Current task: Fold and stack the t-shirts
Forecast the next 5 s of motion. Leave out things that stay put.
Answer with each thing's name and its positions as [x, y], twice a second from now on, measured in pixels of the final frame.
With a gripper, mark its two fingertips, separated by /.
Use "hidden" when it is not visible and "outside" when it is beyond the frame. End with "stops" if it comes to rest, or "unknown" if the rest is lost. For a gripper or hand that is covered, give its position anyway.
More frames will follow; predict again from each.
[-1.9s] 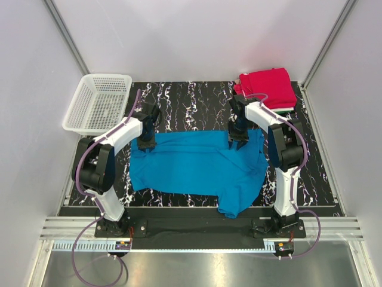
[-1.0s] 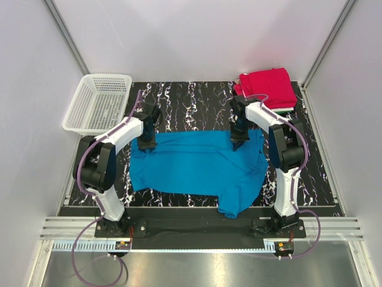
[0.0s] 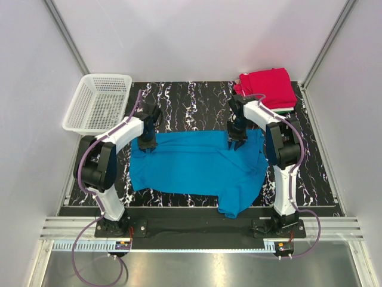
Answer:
robot's left gripper: [146, 151]/[150, 151] [147, 149]/[151, 149] [149, 146]/[153, 146] [150, 145]/[154, 144] [151, 148]/[154, 148] [147, 147]/[151, 147] [147, 140]/[150, 140] [146, 139]/[146, 139] [145, 138]/[145, 138] stops
robot's right gripper: [230, 149]/[235, 150] [233, 150]/[233, 150] [232, 149]/[232, 149] [221, 168]/[221, 168] [222, 168]/[224, 169] [239, 141]/[240, 142] [239, 140]/[239, 140] [247, 138]/[247, 138] [250, 138]/[250, 138] [255, 136]/[255, 136] [262, 136]/[262, 136]

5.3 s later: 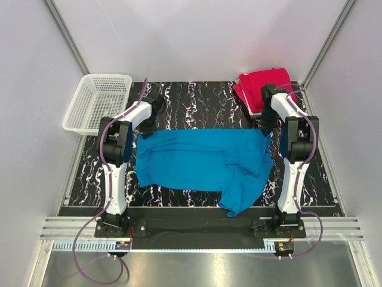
robot's left gripper: [144, 137]/[144, 137] [142, 136]/[145, 136] [133, 152]/[138, 151] [134, 158]/[140, 157] [136, 153]/[143, 152] [139, 153]/[139, 153] [135, 155]/[135, 155] [131, 165]/[138, 165] [130, 150]/[138, 150] [135, 143]/[143, 142] [141, 143]/[148, 143]
robot's right gripper: [266, 135]/[266, 135] [271, 134]/[272, 134] [260, 120]/[261, 120] [254, 139]/[256, 140] [257, 143]/[259, 144] [256, 142]/[258, 143] [251, 141]/[253, 141] [249, 139]/[251, 140] [246, 140]/[248, 141] [233, 146]/[235, 147] [231, 151]/[231, 151]

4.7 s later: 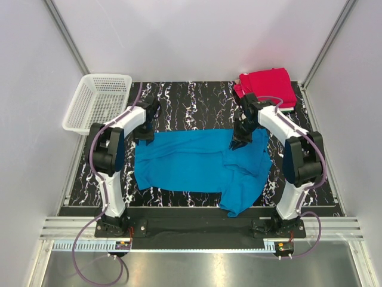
robot's left gripper: [138, 144]/[146, 144] [142, 142]/[148, 142] [145, 140]/[146, 140] [146, 139]/[146, 139] [146, 139]/[150, 139] [145, 141]/[149, 140] [149, 137]/[153, 137] [149, 137]/[149, 137] [143, 137]/[143, 137] stops
robot's right gripper: [230, 148]/[232, 149] [232, 154]/[232, 154] [234, 155]/[234, 155] [238, 157]/[238, 157] [242, 143]/[244, 144] [251, 134]/[252, 135] [262, 137]/[263, 138] [263, 140]/[263, 140] [267, 138]/[267, 138] [267, 135]/[267, 135] [267, 132]/[268, 132]

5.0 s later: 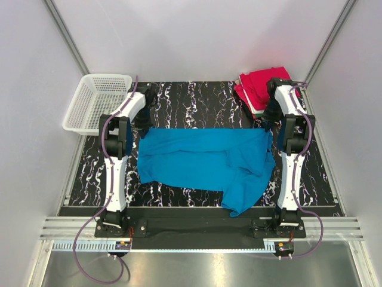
robot's left gripper: [142, 137]/[142, 137] [140, 136]/[143, 136] [139, 150]/[145, 149] [147, 154]/[151, 153] [162, 142]/[162, 142] [159, 138]/[159, 138] [159, 137]/[159, 137] [158, 137]/[158, 137] [154, 134]/[158, 133] [153, 131]/[158, 130] [156, 138]/[156, 138]
robot's right gripper: [267, 131]/[267, 131] [272, 126]/[273, 126] [264, 145]/[266, 146] [259, 149]/[259, 149] [249, 147]/[249, 147] [243, 144]/[243, 144] [243, 142]/[243, 142] [241, 132]/[241, 132] [240, 133]/[245, 134] [247, 130]/[253, 132] [249, 135]/[249, 135]

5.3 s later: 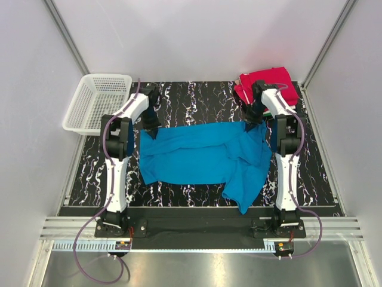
robot's left gripper: [154, 138]/[154, 138] [150, 133]/[150, 133] [148, 134]/[148, 134] [143, 131]/[153, 128] [142, 138]/[154, 135] [144, 174]/[156, 169] [140, 178]/[153, 173] [141, 174]/[154, 170] [136, 187]/[150, 181] [135, 183]/[149, 176] [135, 179]/[147, 173]
robot's right gripper: [246, 132]/[246, 132] [242, 127]/[242, 127] [239, 127]/[239, 127] [240, 128]/[243, 129] [249, 126]/[258, 130] [247, 179]/[256, 183] [246, 180]/[255, 185] [247, 188]/[257, 193] stops

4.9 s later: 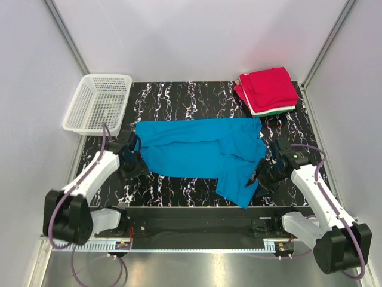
robot's left gripper: [133, 183]/[146, 176] [136, 175]/[147, 170] [133, 176]/[143, 171] [135, 176]/[139, 174] [132, 178]/[133, 177] [128, 180]/[135, 177] [131, 178]/[138, 175] [133, 179]/[140, 176] [136, 179]/[137, 178] [135, 179]/[136, 178] [131, 172]/[139, 168]

